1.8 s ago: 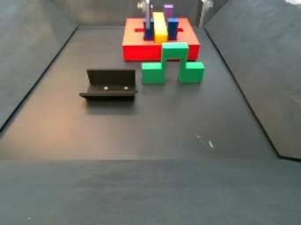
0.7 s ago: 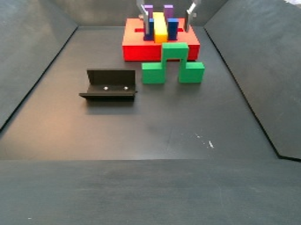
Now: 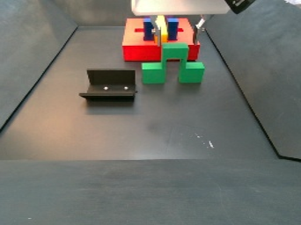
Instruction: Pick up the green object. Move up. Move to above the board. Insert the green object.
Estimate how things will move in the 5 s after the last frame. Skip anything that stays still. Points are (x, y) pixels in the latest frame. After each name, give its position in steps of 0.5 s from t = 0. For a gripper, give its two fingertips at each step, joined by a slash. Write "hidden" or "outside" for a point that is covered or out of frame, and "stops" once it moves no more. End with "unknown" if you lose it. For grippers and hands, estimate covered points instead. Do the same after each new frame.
green arch-shaped block: (174, 64) (174, 64) (176, 64) (178, 63) (179, 61) (180, 54) (180, 47) (180, 43) hidden hidden hidden
gripper: (159, 44)/(192, 43) (159, 47)/(192, 46) (161, 56)/(192, 55) (169, 57)/(184, 56) (170, 57)/(184, 56) (170, 57)/(185, 57) (170, 46)/(185, 45) outside outside outside outside

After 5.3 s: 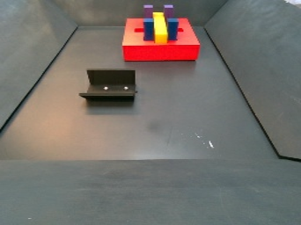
green arch-shaped block: hidden (157, 0) (157, 1) (158, 5) (161, 8) (159, 10) (159, 15) (159, 16) (159, 17) (160, 18) (160, 20)
gripper: outside outside outside outside outside (152, 1)/(164, 1) (152, 8)/(163, 8) (152, 8)/(163, 9) (152, 9)/(163, 9) (153, 9)/(164, 9) (154, 13)/(165, 14)

